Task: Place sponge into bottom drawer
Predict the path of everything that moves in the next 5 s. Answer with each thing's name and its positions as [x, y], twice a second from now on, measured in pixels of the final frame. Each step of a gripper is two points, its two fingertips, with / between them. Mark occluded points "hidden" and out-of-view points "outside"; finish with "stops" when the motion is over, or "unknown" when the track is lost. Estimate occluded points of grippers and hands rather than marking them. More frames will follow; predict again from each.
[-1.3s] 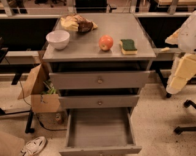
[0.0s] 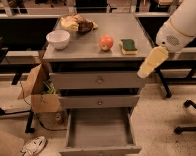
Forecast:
green and yellow sponge: [128, 47] [128, 47] [128, 47] [128, 47] [128, 47] [128, 47] [128, 47] [128, 47] [128, 47] [133, 46] [136, 50]
robot gripper with yellow fingers: [141, 76]/[140, 74] [136, 72]/[136, 70] [132, 69]/[132, 67] [127, 64]/[128, 63] [121, 58]/[123, 58] [116, 52]/[118, 53] [114, 49]/[117, 51] [113, 47]/[117, 50] [116, 50]/[119, 52] [122, 48]/[125, 50] [125, 51]/[128, 53]

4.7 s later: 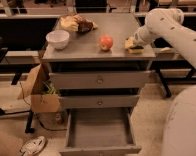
green and yellow sponge: [135, 46] [137, 52] [139, 58] [140, 62] [139, 62] [131, 74] [119, 94] [109, 111] [104, 119] [104, 120] [103, 122]
robot gripper with yellow fingers: [124, 47]/[126, 50] [126, 53]/[129, 55] [129, 59]/[131, 61] [130, 63]/[132, 65] [129, 63]/[131, 65] [122, 75]/[124, 76] [111, 95]/[113, 96] [102, 111]/[104, 112] [97, 119]/[99, 120] [97, 120]/[99, 121] [96, 122]/[98, 123]

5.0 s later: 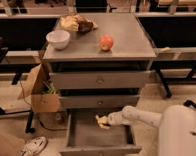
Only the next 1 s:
green and yellow sponge: [103, 122] [102, 126] [101, 127]
robot gripper with yellow fingers: [96, 122]/[98, 123] [96, 125]/[98, 127] [95, 127]/[97, 129]

